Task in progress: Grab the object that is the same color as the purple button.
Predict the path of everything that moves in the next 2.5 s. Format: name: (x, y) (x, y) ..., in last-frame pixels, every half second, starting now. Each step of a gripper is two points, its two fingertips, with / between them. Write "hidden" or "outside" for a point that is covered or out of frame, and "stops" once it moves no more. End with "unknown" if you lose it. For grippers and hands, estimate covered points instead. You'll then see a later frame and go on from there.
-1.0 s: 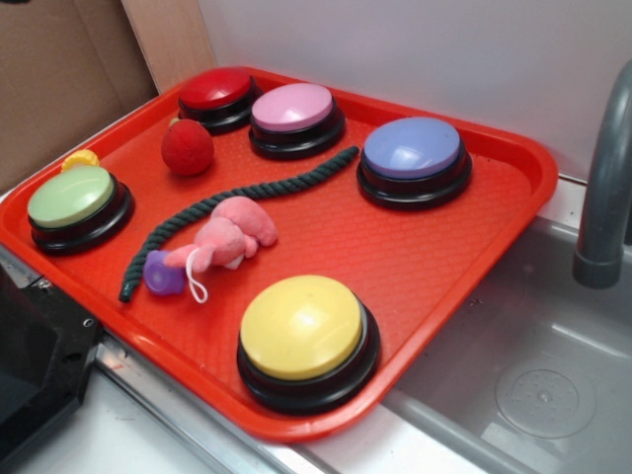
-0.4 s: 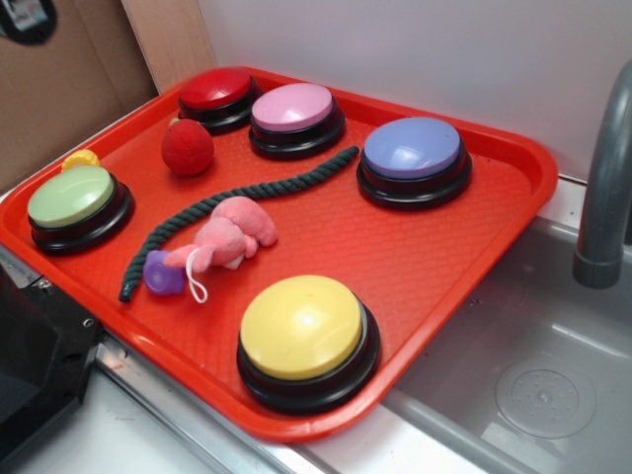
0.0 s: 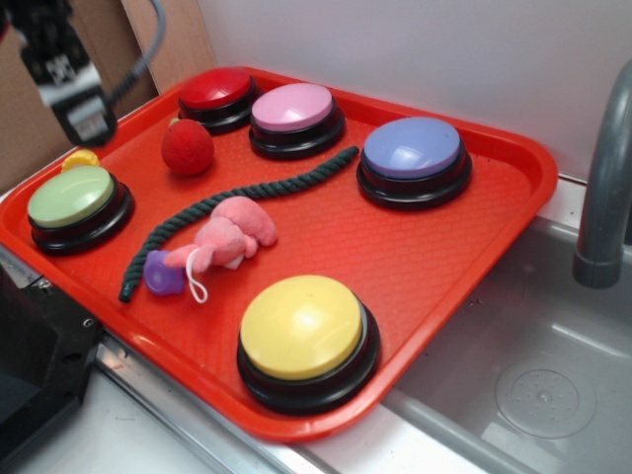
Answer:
small purple toy: (164, 273) (164, 273) (167, 272) (163, 248) (151, 210) (141, 180)
pink plush bunny: (227, 236) (227, 236) (228, 236) (235, 234) (244, 231) (251, 229)
robot's right gripper: (80, 74)/(104, 118) (180, 179)/(164, 244) (200, 247)/(170, 307) (206, 262)/(187, 309) (198, 253)/(187, 287) (153, 156)/(165, 179)

